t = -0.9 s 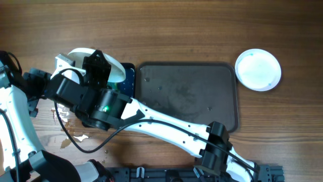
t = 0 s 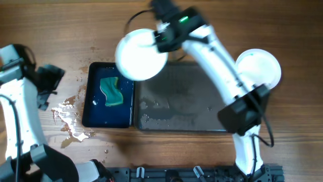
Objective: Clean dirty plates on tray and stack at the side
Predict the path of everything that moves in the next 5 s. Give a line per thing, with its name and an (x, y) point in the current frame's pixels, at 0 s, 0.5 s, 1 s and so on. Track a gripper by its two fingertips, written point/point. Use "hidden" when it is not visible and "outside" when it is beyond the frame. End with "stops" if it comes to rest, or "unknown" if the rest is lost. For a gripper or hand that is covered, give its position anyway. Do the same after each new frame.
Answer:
white plate: (141, 55) (216, 66) (260, 72) (258, 69) stops
robot's left gripper: (49, 100)/(62, 77) (73, 89)/(90, 70) (72, 88)/(90, 69) (72, 86)/(90, 68) (57, 60)/(87, 48) (48, 112)/(87, 110) (49, 130)/(86, 125) stops
robot's right gripper: (169, 45)/(170, 45) (281, 59)/(281, 59) (277, 83)/(279, 85) (260, 54)/(280, 68) (228, 39)/(258, 30) (250, 82)/(291, 66) (247, 83)/(286, 69) (247, 79)/(286, 66) (248, 85)/(287, 73) (257, 83)/(302, 69) (235, 113)/(273, 97)

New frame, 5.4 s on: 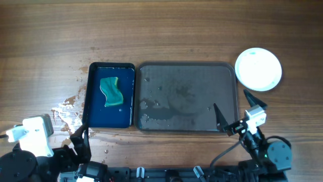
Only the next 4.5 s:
robot's left gripper: (48, 130)/(85, 125) (48, 130)/(85, 125) (48, 130)/(85, 125) (48, 130)/(85, 125) (37, 105)/(74, 98) (66, 90)/(95, 90) (73, 89)/(100, 90) (89, 97)/(112, 96) stops
robot's right gripper: (215, 104)/(243, 90) (212, 104)/(237, 95) stops

